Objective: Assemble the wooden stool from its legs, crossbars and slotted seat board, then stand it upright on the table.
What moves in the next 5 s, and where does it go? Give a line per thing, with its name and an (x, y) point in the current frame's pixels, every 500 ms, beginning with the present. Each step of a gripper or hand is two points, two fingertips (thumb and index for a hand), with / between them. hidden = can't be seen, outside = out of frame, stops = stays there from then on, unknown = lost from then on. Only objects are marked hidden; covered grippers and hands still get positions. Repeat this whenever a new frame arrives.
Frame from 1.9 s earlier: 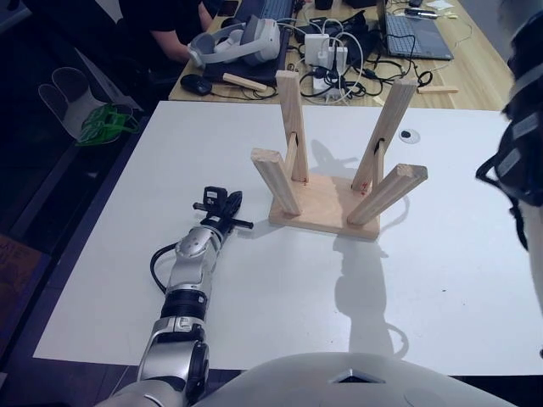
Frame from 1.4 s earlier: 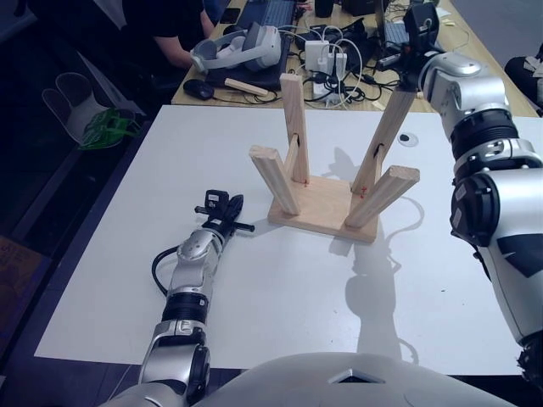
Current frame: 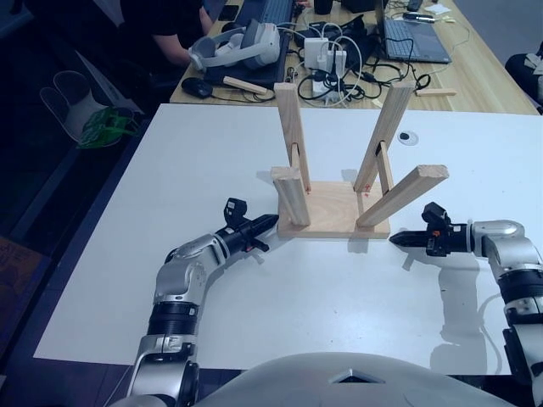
left gripper: (277, 215)/(278, 218) (273, 220)/(275, 223) (271, 223)/(272, 226) (278, 219)/(280, 223) (269, 216)/(271, 219) (278, 222)/(280, 226) (284, 222)/(286, 225) (281, 221)/(283, 224) (258, 199)/(261, 201) (236, 177)/(239, 177) (233, 185)/(236, 186)
right gripper: (389, 237)/(389, 240) (389, 231)/(389, 235) (384, 237)/(384, 240) (389, 234)/(389, 238) (394, 232)/(394, 235) (393, 229)/(393, 232) (384, 227)/(384, 230) (392, 216)/(392, 220) (406, 199)/(408, 201) (421, 182)/(424, 183) (403, 210)/(405, 212)

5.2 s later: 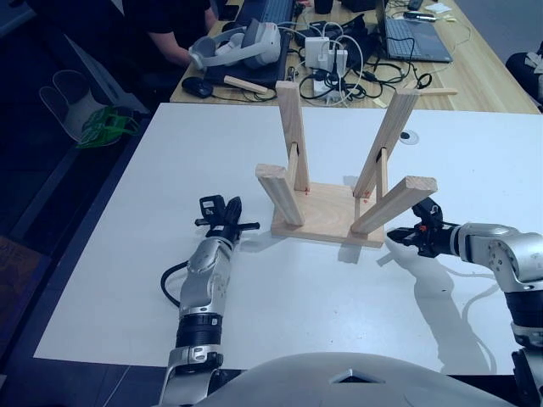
wooden stool: (338, 182) (330, 181) (333, 185) (336, 189) (335, 187) (332, 182) (327, 174) (325, 168) (323, 165) (322, 167) (320, 172)
left gripper: (237, 197)/(240, 198) (255, 204)/(257, 206) (259, 211)/(261, 214) (264, 218)/(266, 222) (265, 223)/(267, 226) (262, 223)/(264, 227) (257, 215)/(258, 219) (253, 209)/(255, 213) (251, 204)/(252, 208) (250, 201)/(251, 206) (247, 198)/(250, 202)
right gripper: (387, 233)/(388, 236) (378, 225)/(378, 228) (380, 235)/(381, 238) (382, 245)/(383, 249) (383, 249)/(384, 252) (384, 246)/(384, 250) (383, 240)/(383, 243) (387, 229)/(387, 233) (389, 222)/(389, 225) (391, 215)/(391, 219) (391, 208)/(391, 211)
human hand: outside outside outside outside outside outside (224, 8)/(232, 13) (231, 11)/(239, 16) (230, 8)/(237, 10) (228, 8)/(235, 11) (232, 14)/(240, 21)

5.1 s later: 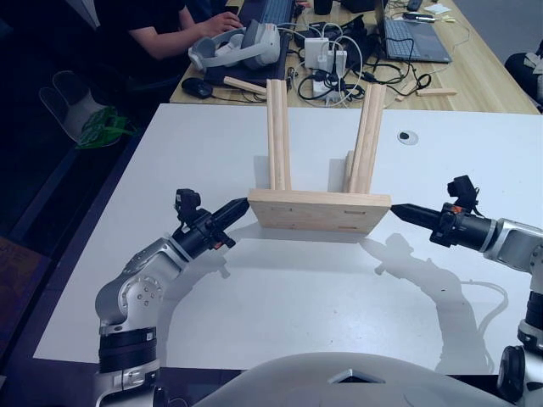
left gripper: (247, 198)/(249, 202) (255, 217)/(257, 220) (250, 224)/(252, 226) (260, 221)/(262, 225) (258, 220)/(260, 223) stops
right gripper: (391, 206)/(391, 209) (389, 209)/(389, 211) (378, 230)/(378, 232) (371, 233)/(371, 237) (370, 227)/(370, 231) stops

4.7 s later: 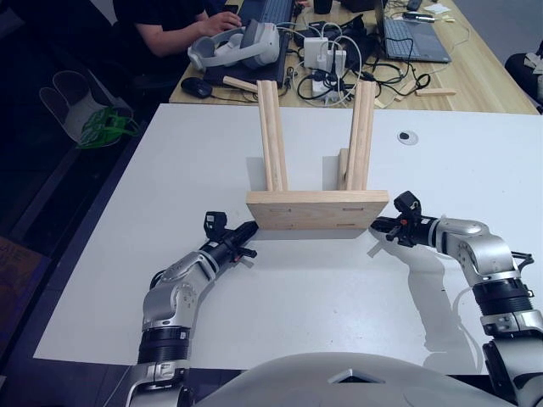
wooden stool: (316, 174) (318, 177) (313, 173) (313, 164) (307, 156) (303, 141) (303, 126) (306, 117) (308, 109) stops
left gripper: (255, 221)/(258, 225) (255, 223)/(258, 227) (251, 218)/(253, 222) (245, 208)/(248, 211) (241, 202)/(243, 206) (233, 184)/(235, 188) (229, 166)/(231, 170) (227, 146)/(230, 150) (225, 131)/(227, 135) (222, 132)/(224, 136) (221, 128)/(223, 132)
right gripper: (371, 222)/(371, 226) (374, 226)/(374, 229) (373, 222)/(373, 226) (372, 217)/(372, 220) (371, 208)/(370, 211) (372, 189)/(372, 193) (375, 176)/(374, 180) (377, 174)/(376, 178) (379, 168)/(378, 172) (385, 149)/(384, 153) (386, 139)/(384, 143)
human hand: (232, 16)/(241, 22) (232, 15)/(241, 21) (232, 14)/(240, 20) (225, 7)/(232, 10) stops

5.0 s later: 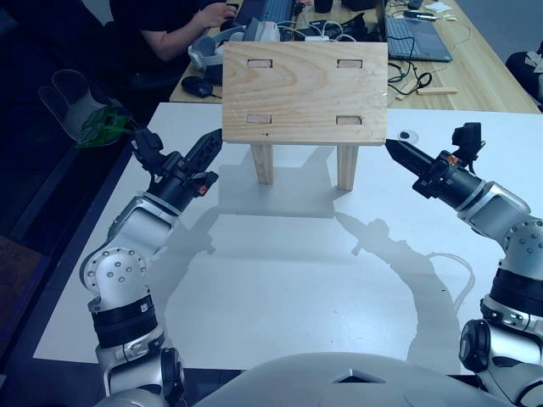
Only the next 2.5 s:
wooden stool: (305, 107) (302, 107) (299, 126) (294, 125) (290, 125) (286, 124)
left gripper: (221, 128)/(223, 132) (218, 127)/(221, 131) (211, 118)/(214, 122) (217, 123)/(220, 126) (224, 128)/(227, 130) (230, 133)/(233, 134)
right gripper: (386, 139)/(384, 143) (385, 136)/(384, 140) (383, 121)/(381, 125) (378, 125)/(378, 128) (372, 130)/(374, 131) (367, 134)/(371, 134)
human hand: (228, 8)/(237, 11) (228, 8)/(237, 11) (227, 8)/(235, 11) (225, 6)/(232, 10) (222, 4)/(229, 9) (220, 3)/(226, 8)

